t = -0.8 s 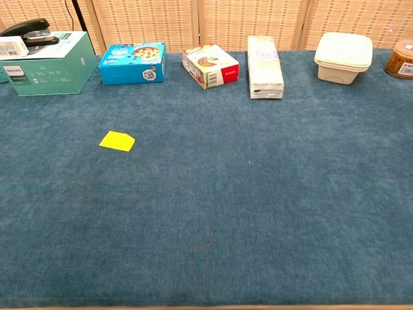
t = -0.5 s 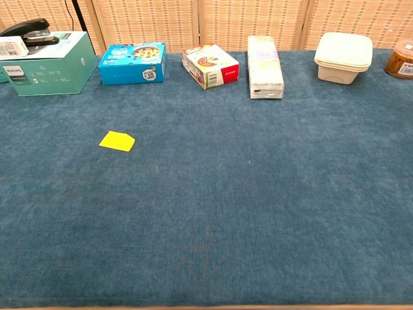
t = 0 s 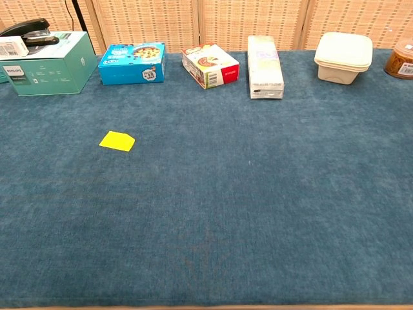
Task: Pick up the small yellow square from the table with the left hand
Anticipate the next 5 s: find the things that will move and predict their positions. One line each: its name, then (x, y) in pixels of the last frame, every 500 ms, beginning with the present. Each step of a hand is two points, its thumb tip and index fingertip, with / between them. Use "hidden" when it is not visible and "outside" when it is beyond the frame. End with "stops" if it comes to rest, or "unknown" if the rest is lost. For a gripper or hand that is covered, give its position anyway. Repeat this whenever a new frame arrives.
five-fingered robot hand: outside (39, 131)/(64, 107) (83, 138)/(102, 119) (114, 142)/(130, 127) (123, 144)/(137, 131) (127, 149)/(139, 136) (125, 149)/(137, 137) (123, 147)/(132, 138) (125, 143)/(132, 138) (123, 140)/(127, 137) (113, 138)/(116, 137)

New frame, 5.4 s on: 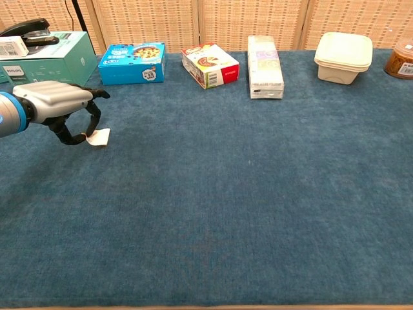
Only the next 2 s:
small yellow square: (98, 137) (75, 133) (112, 121) (139, 95) (94, 63)
five-fingered robot hand: (85, 136)/(88, 135) (62, 129)/(65, 127) (89, 130)/(107, 113) (99, 138)/(133, 92) (46, 134)/(85, 64)

